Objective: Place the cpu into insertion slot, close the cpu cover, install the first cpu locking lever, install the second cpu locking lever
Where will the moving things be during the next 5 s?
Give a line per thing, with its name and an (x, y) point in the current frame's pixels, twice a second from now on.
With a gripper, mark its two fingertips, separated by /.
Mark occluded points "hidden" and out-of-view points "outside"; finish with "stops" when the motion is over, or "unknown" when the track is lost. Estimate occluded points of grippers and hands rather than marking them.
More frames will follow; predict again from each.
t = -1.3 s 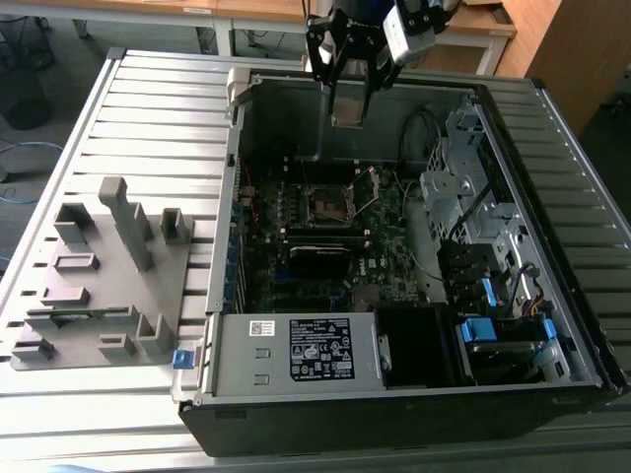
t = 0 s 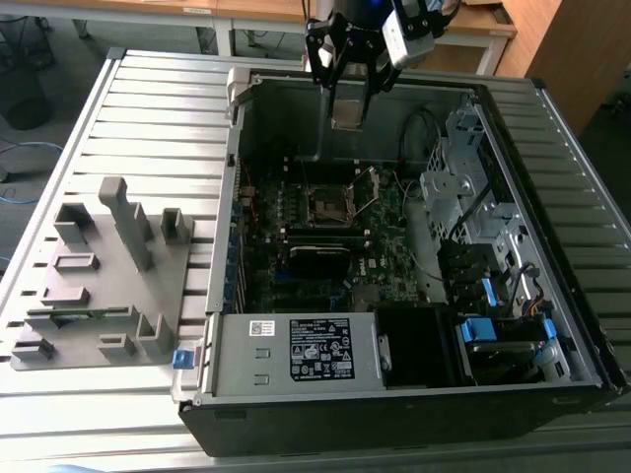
square silver CPU: (346, 115) (346, 117) (346, 119) (346, 120) (346, 121) (345, 126) (344, 130) (343, 134) (343, 136) stops
gripper: (344, 140)/(315, 139) (343, 142)/(314, 141) (343, 143)/(314, 142) (343, 143)/(314, 142) (343, 144)/(314, 143) (342, 148)/(314, 147) (341, 151)/(313, 150) (341, 154)/(313, 153) (340, 155)/(313, 154) stops

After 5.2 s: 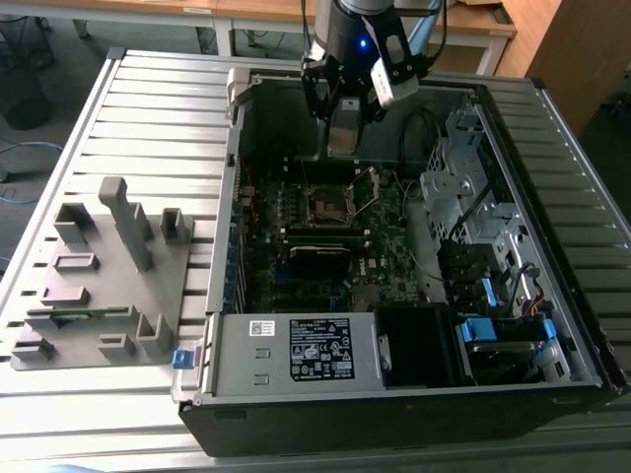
square silver CPU: (342, 142) (341, 147) (341, 150) stops

